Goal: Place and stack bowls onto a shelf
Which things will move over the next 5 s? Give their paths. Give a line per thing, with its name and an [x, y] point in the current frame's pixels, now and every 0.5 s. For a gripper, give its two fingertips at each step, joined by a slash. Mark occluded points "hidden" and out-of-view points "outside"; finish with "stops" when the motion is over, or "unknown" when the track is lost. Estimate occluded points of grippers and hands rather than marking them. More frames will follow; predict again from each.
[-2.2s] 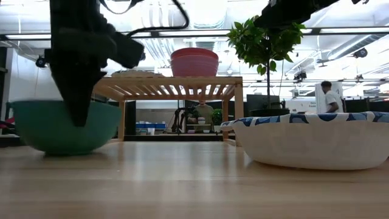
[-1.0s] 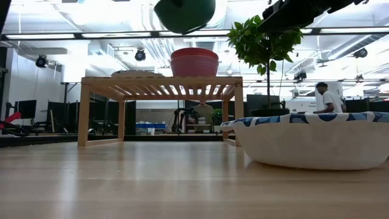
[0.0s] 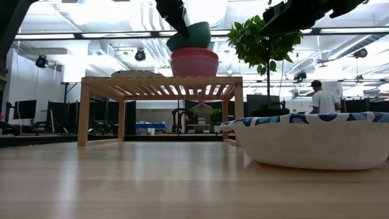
green bowl: [190, 39] [194, 46] [192, 48] [192, 49] [192, 55] [192, 58] stops
robot's left gripper: [186, 36]/[186, 36] [187, 36]/[187, 36] [190, 23]/[188, 20] [206, 23]/[206, 22] [209, 41]/[209, 41] [206, 26]/[206, 26] [202, 13]/[202, 13] outside outside [135, 20]/[135, 20] [132, 24]/[132, 24]
robot's right gripper: [263, 31]/[263, 31] [263, 31]/[263, 31] [262, 29]/[262, 29] [261, 27]/[261, 27] [262, 28]/[262, 28] [261, 27]/[261, 27] [261, 27]/[261, 27] [258, 24]/[258, 24] [264, 37]/[264, 37] [314, 66]/[314, 66] outside

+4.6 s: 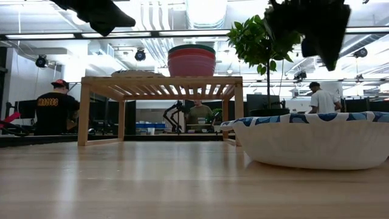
white paper bowl with blue pattern: hidden hidden hidden hidden hidden [382, 113] [336, 59] [244, 9] [172, 1] [147, 8] [134, 26]
robot's left gripper: [133, 22]/[133, 22] [132, 24]/[132, 24] [132, 24]/[132, 24] [133, 26]/[133, 26] [133, 26]/[133, 26] [133, 26]/[133, 26] outside outside outside outside outside
robot's right gripper: [335, 70]/[335, 70] outside outside outside outside outside [373, 24]/[373, 24] outside outside [151, 14]/[151, 14] [147, 41]/[147, 41]

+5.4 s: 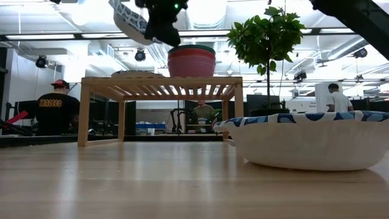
white paper bowl with blue pattern: [136, 23] hidden hidden [242, 11] [238, 18] [235, 26] [220, 24] [186, 11] [161, 14] [150, 35] [139, 55]
robot's left gripper: outside outside outside outside outside outside outside outside outside [129, 12]/[129, 12] [136, 38]/[136, 38]
robot's right gripper: [148, 35]/[148, 35] outside outside outside outside outside outside outside outside outside outside

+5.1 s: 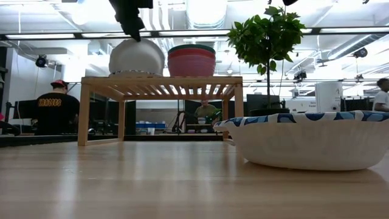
white paper bowl with blue pattern: [137, 60] [138, 63] [139, 65] [139, 65] [138, 66] [137, 68] [137, 69] [137, 76] stops
robot's left gripper: [137, 39]/[138, 39] [141, 43]/[142, 45] [133, 43]/[134, 44] [138, 27]/[138, 26] [135, 46]/[136, 48] [135, 54]/[135, 55] [135, 53]/[136, 53] [133, 62]/[133, 62] [144, 41]/[144, 41] [143, 30]/[143, 30] [134, 32]/[134, 32]
robot's right gripper: outside outside outside outside outside outside outside outside outside outside [261, 8]/[257, 15]

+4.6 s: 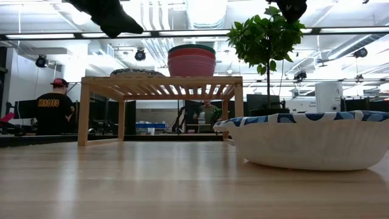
blue bowl: hidden hidden hidden hidden hidden hidden [319, 118] [287, 68] [232, 19] [197, 7] [191, 29]
robot's left gripper: [142, 31]/[142, 31] [132, 32]/[132, 32] [128, 30]/[128, 30] [129, 37]/[129, 37] stops
robot's right gripper: outside [259, 11]/[256, 17] [263, 34]/[263, 41] [302, 97]/[305, 97] [302, 112]/[305, 110] [305, 125]/[306, 123] [311, 119]/[311, 119] [289, 67]/[289, 67] outside outside [191, 35]/[191, 35]

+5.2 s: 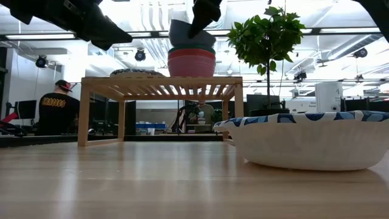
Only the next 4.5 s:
blue bowl: [191, 38] [191, 41] [190, 44] [190, 46] [190, 46] [190, 52] stops
robot's left gripper: [131, 38]/[131, 38] [131, 38]/[131, 38] [131, 38]/[131, 38] [131, 38]/[131, 38] [131, 38]/[131, 38] [131, 38]/[131, 38] [131, 38]/[131, 38] [134, 30]/[134, 30] [136, 22]/[136, 22] [138, 4]/[138, 4]
robot's right gripper: [190, 35]/[190, 35] [191, 34]/[192, 33] [196, 24]/[196, 23] [181, 8]/[183, 9] [167, 16]/[167, 16] [173, 38]/[173, 38] [182, 3]/[182, 3] outside [274, 47]/[274, 47] [287, 73]/[284, 78]

